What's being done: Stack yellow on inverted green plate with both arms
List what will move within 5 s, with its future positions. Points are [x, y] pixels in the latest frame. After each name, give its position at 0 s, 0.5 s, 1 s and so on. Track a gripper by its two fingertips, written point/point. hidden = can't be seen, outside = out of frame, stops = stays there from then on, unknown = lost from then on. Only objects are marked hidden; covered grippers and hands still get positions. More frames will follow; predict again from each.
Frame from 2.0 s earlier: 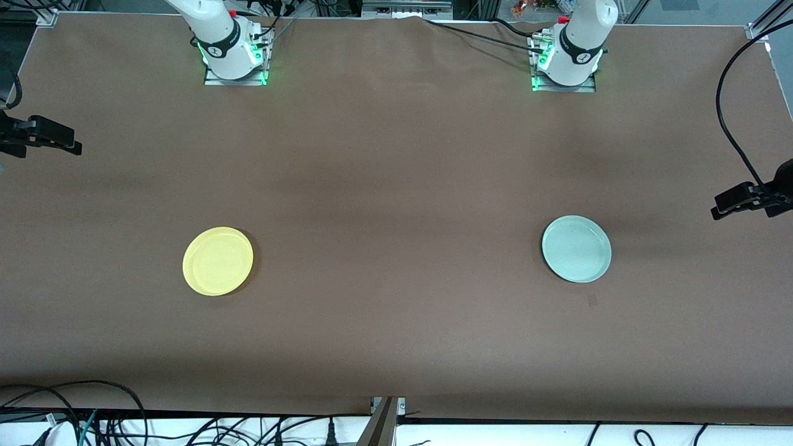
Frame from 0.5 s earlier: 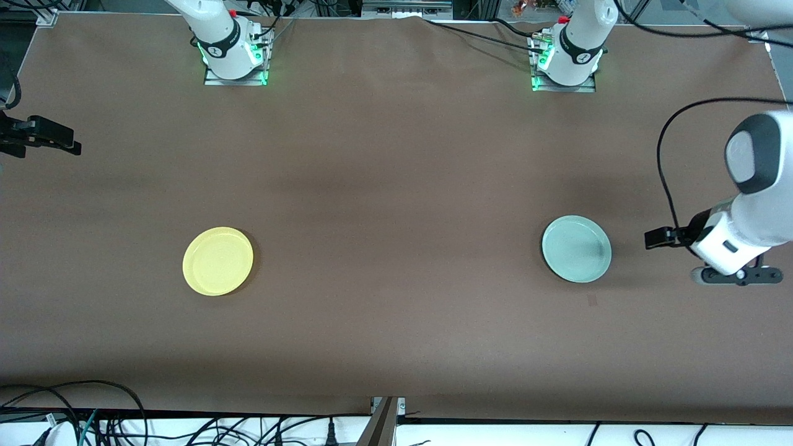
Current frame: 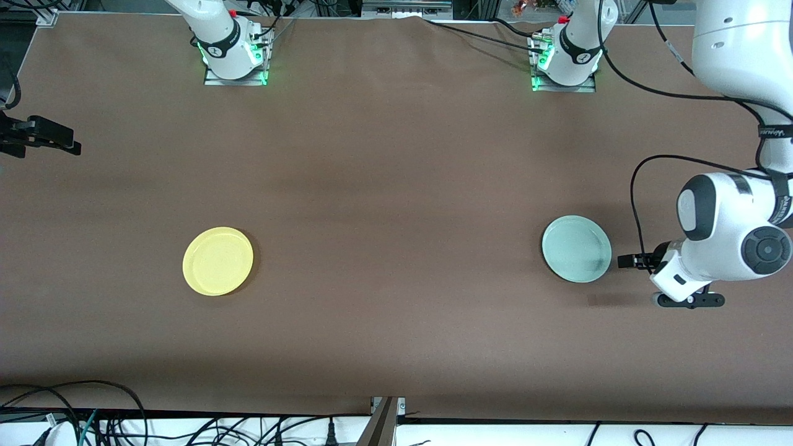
robot's left gripper: [621, 264]/[658, 263] [610, 267]/[644, 268] [601, 257]/[634, 264] [599, 256]/[631, 263] [601, 258]/[623, 262] [603, 255]/[626, 261] [605, 252]/[624, 257] [603, 252]/[617, 255] stops

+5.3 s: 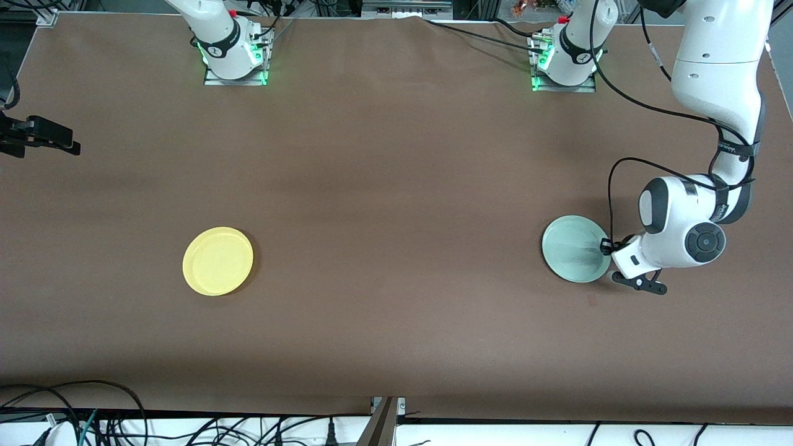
pale green plate: [576, 249] [576, 249] [576, 249] [577, 247] [585, 264] [588, 278] [569, 280] [527, 268] [480, 234] [452, 219] [438, 216]
robot's left gripper: [604, 252]/[614, 255] [604, 252]/[613, 255] [606, 253]/[612, 254] [609, 254]/[610, 255] [628, 276]/[629, 277] [626, 287]/[627, 287] [613, 292]/[614, 293] [563, 272]/[564, 273] [506, 229]/[507, 229] [454, 204]/[455, 204] [439, 202]/[439, 202]
robot's right gripper: [25, 152]/[76, 150] [25, 152]/[76, 150] [25, 152]/[76, 150] [25, 152]/[76, 150] [25, 152]/[76, 150] [25, 152]/[76, 150] [25, 152]/[76, 150] [25, 152]/[76, 150] [25, 152]/[76, 150] [37, 166]/[85, 163] [90, 210]/[128, 208]

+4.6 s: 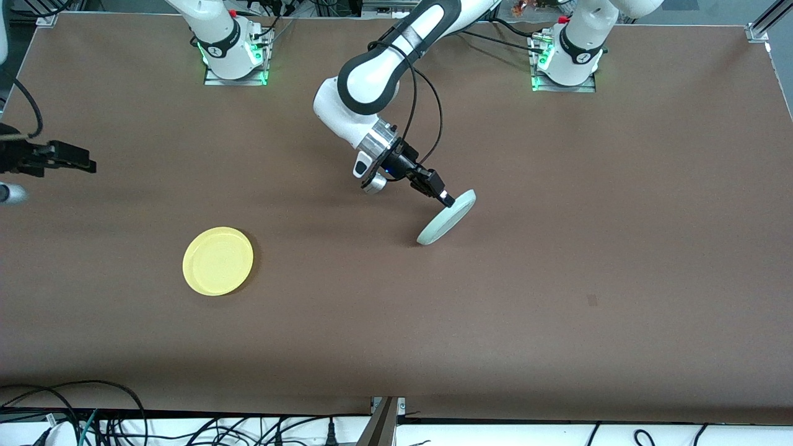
pale green plate: [446, 218] [435, 215] [425, 212] [414, 208] [400, 194] [379, 191] [372, 200] [372, 241] [372, 267] [372, 269] [369, 261]
robot's left gripper: [452, 204]/[452, 204] [433, 200]/[434, 200] [424, 197]/[424, 197] [416, 189]/[421, 183] [398, 174]/[411, 161] [361, 178]/[388, 166] [347, 195]/[377, 186] [353, 216]/[383, 215] [348, 257]/[382, 262] [346, 252]/[379, 258] [342, 241]/[375, 247]
robot's right gripper: [46, 172]/[93, 169] [104, 221]/[140, 219] [138, 240]/[170, 239] [171, 241]/[200, 241] [176, 240]/[204, 242] [183, 242]/[200, 243] [192, 243]/[198, 243] [190, 252]/[191, 252] [182, 255]/[183, 255] stops

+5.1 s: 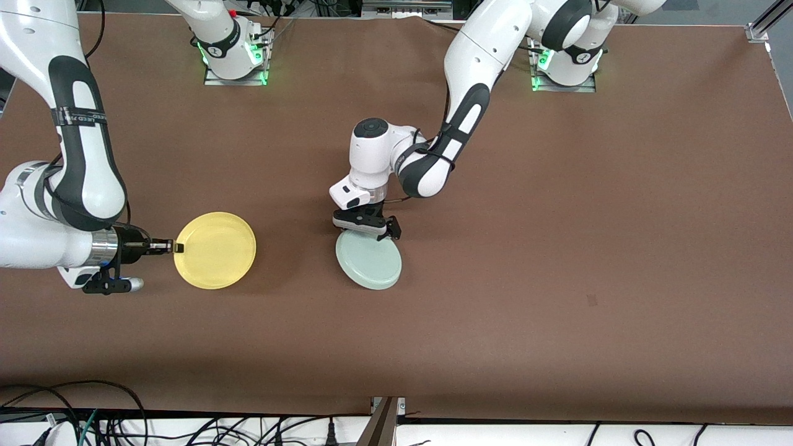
pale green plate: [368, 258] [383, 269] [393, 279] stops
yellow plate: [214, 250] [213, 247] [219, 246] [237, 245] [261, 249] [323, 255] [362, 259] [373, 261] [383, 263] [389, 266] [390, 272]
robot's left gripper: [349, 238]/[380, 245] [378, 239]/[403, 252] [397, 236]/[408, 253] [419, 248]/[427, 266] [485, 298]/[501, 322] [540, 324]/[570, 350] [604, 311]/[649, 333] [635, 261]/[681, 274] [654, 215]/[701, 219] [653, 208]/[698, 208] [666, 209]/[713, 206]
robot's right gripper: [180, 248]/[181, 248] [178, 246]/[179, 245] [180, 245]/[181, 245] [203, 244]/[204, 244] [222, 247]/[223, 246] [294, 251]/[295, 252] [331, 249]/[332, 249] [350, 246]/[351, 246] [355, 248]/[356, 249] [360, 258]/[361, 258] [361, 263]/[362, 264]

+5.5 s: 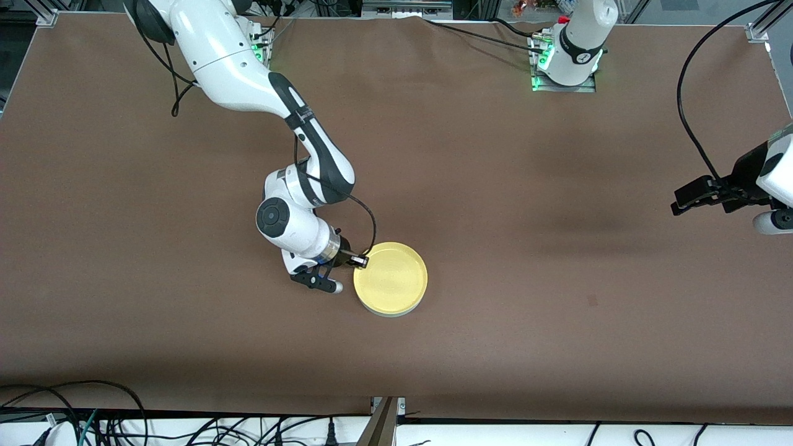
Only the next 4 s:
robot's left gripper: [673, 210]/[721, 208] [672, 218]/[720, 215] [673, 220]/[720, 218] [664, 222]/[712, 220] stops
robot's right gripper: [359, 266]/[360, 266] [360, 268]/[361, 269] [359, 268]/[360, 269] [349, 265]/[365, 270] [316, 267]/[347, 274] [255, 269]/[290, 271] [139, 227]/[180, 231] [79, 188]/[126, 191] [58, 159]/[106, 162]

